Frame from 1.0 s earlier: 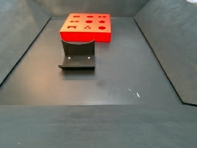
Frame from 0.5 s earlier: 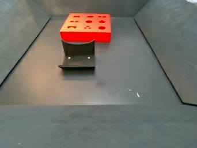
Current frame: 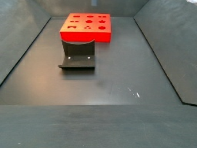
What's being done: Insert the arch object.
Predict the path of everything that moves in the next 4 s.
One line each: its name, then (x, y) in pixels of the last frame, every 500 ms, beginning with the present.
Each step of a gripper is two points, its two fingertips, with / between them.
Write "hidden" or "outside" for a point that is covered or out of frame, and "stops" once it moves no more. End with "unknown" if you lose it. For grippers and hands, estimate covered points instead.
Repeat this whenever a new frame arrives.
blue-gray arch peg: (94, 1) (87, 2) (80, 3) (75, 5) (74, 8) (69, 9) (68, 11) (70, 15) (71, 19)
robot gripper: outside outside outside (75, 2)/(75, 1) (74, 6)/(74, 4) (68, 8)/(69, 6) (67, 10)/(69, 8) (69, 14)/(70, 11) (70, 18)/(71, 16)

